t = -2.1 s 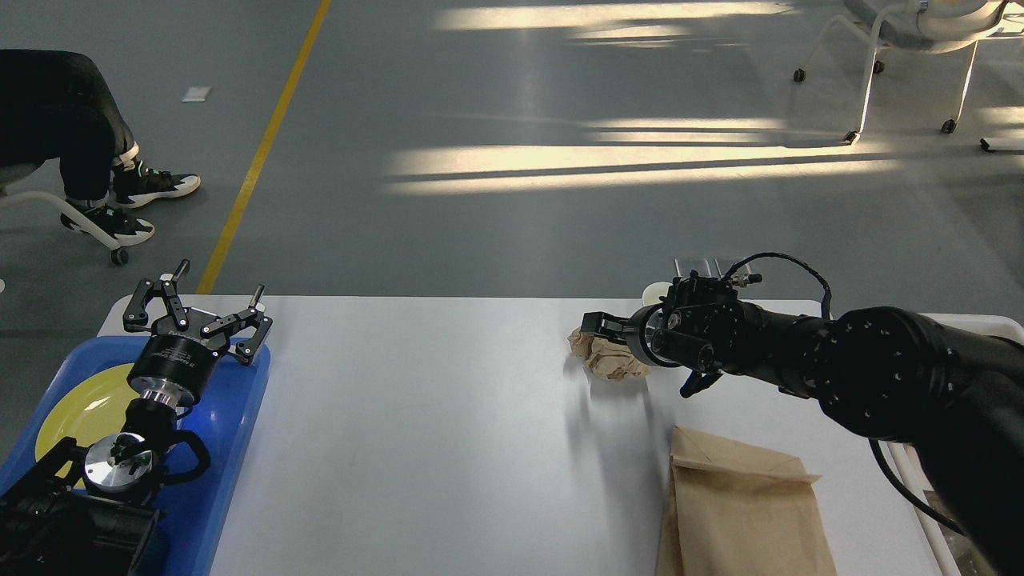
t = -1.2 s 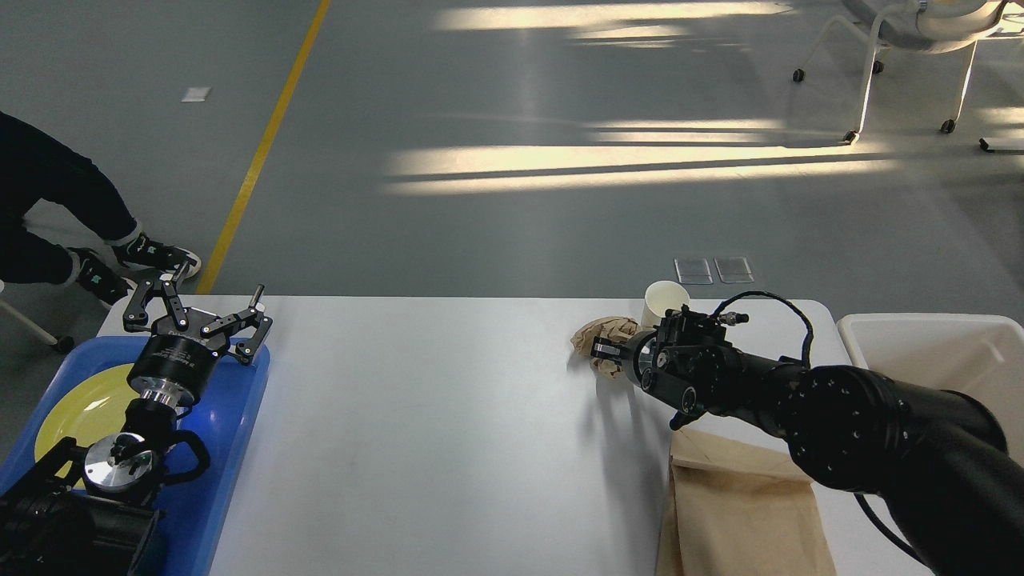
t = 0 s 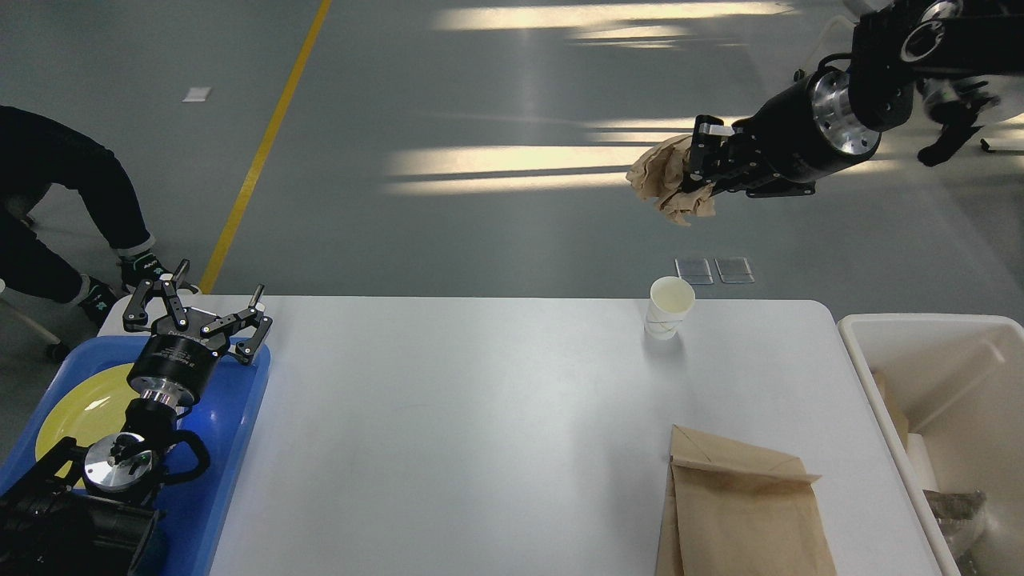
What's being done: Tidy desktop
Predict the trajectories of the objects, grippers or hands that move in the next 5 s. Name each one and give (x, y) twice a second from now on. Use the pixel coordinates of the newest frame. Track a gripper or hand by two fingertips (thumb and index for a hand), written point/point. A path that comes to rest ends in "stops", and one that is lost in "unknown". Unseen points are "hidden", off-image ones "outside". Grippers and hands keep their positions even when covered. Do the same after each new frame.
crumpled brown paper: (672, 179) (807, 186) (982, 258) hidden hidden (947, 494) stops
robot's right gripper: (692, 188)/(692, 188) (849, 196)/(849, 196) outside outside outside outside (777, 180)/(846, 203) (684, 258)/(768, 262) (705, 263)/(776, 274) (700, 284)/(758, 305) (688, 288)/(740, 313)

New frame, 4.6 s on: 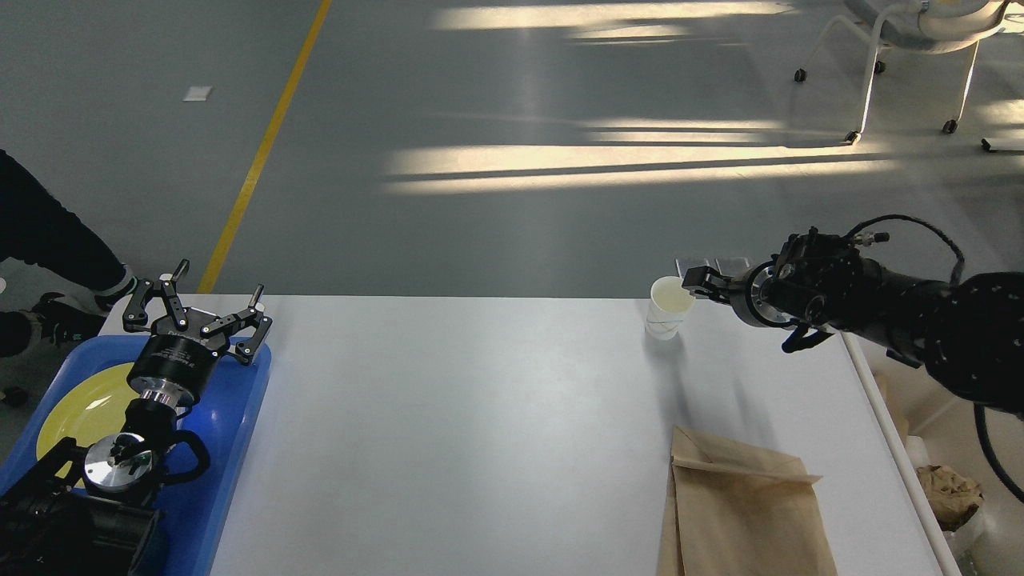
white paper cup: (669, 307) (669, 307) (669, 307) (668, 309) (667, 313) (666, 316) (689, 252) (715, 181) (788, 172) hidden hidden
hand on the right: outside outside outside outside outside outside outside (5, 155)/(3, 168) (5, 156)/(13, 162) (28, 151)/(33, 158) (43, 144)/(46, 153)
robot's right gripper: (697, 289)/(753, 312) (689, 289)/(739, 314) (686, 291)/(731, 315) (680, 294)/(721, 319) (687, 307)/(703, 318) (693, 313)/(695, 315) (699, 292)/(700, 293) (744, 197)/(744, 197) (822, 175)/(822, 176) (1005, 325)/(1019, 337) (1015, 414)/outside

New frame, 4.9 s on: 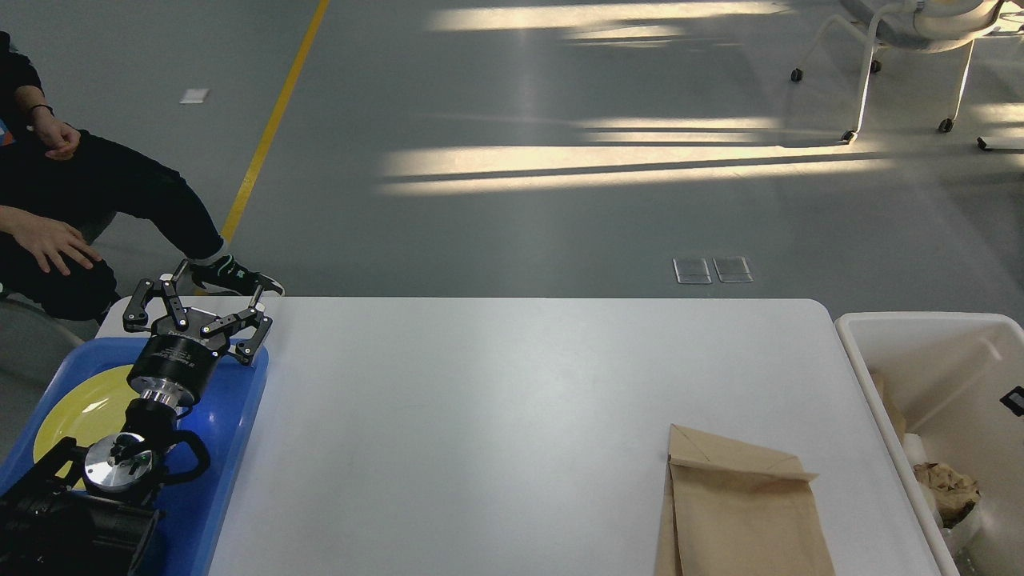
flat brown paper bag: (744, 517) (744, 517) (744, 517) (744, 517) (744, 517) (744, 517) (745, 514) (737, 442) (741, 247) (855, 189) (995, 363)
hand on the left: (83, 238)/(101, 259) (84, 223)/(101, 237) (86, 168)/(105, 182) (105, 112)/(134, 116) (84, 244)/(87, 256) (26, 168)/(25, 182) outside outside (26, 96)/(50, 104) (89, 202)/(103, 215) (91, 234)/(101, 253)
hand on the right: (46, 146)/(48, 155) (36, 141)/(40, 149) (22, 142)/(29, 150) (22, 145)/(29, 153) (35, 146)/(40, 154) (11, 151)/(23, 156) outside outside outside outside outside
robot's right gripper: (1021, 406)/outside (948, 348)/(1008, 396) (748, 335)/(813, 367) (692, 340)/(763, 379) (717, 420)/(764, 480) (741, 433)/(778, 493) (766, 460)/(767, 462) (748, 395)/(748, 395) (777, 205)/(777, 205) (898, 106)/(898, 106) outside

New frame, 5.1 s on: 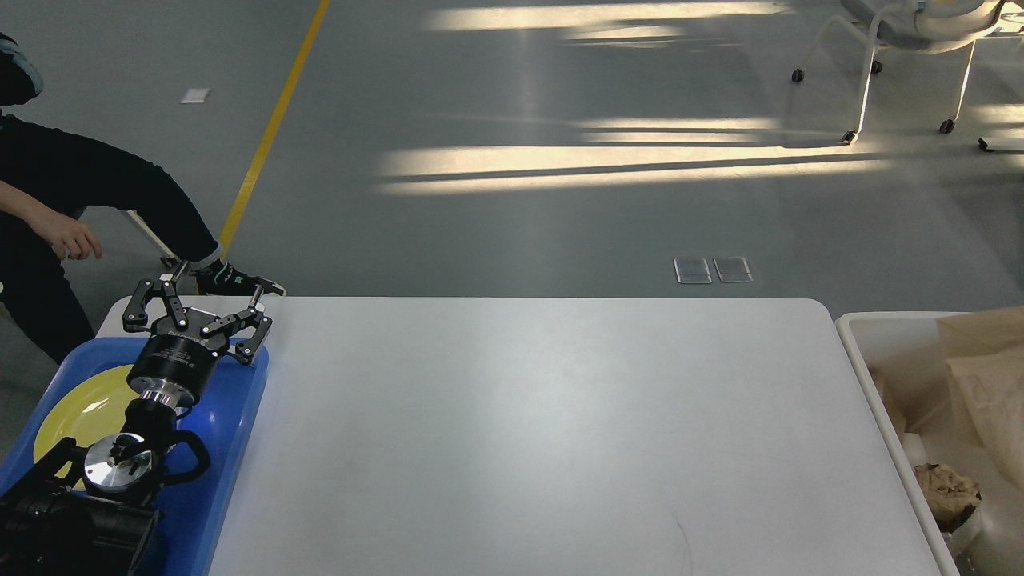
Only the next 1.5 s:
flat brown paper bag: (1018, 397) (983, 506) (982, 519) (982, 522)
hand on the left: (90, 237)/(99, 256) (125, 254)/(137, 269) stops
hand on the right: outside (2, 160)/(6, 171) (8, 155)/(15, 166) (19, 138)/(30, 149)
robot's right gripper: outside outside (976, 142)/(942, 211) (852, 68)/(790, 124)

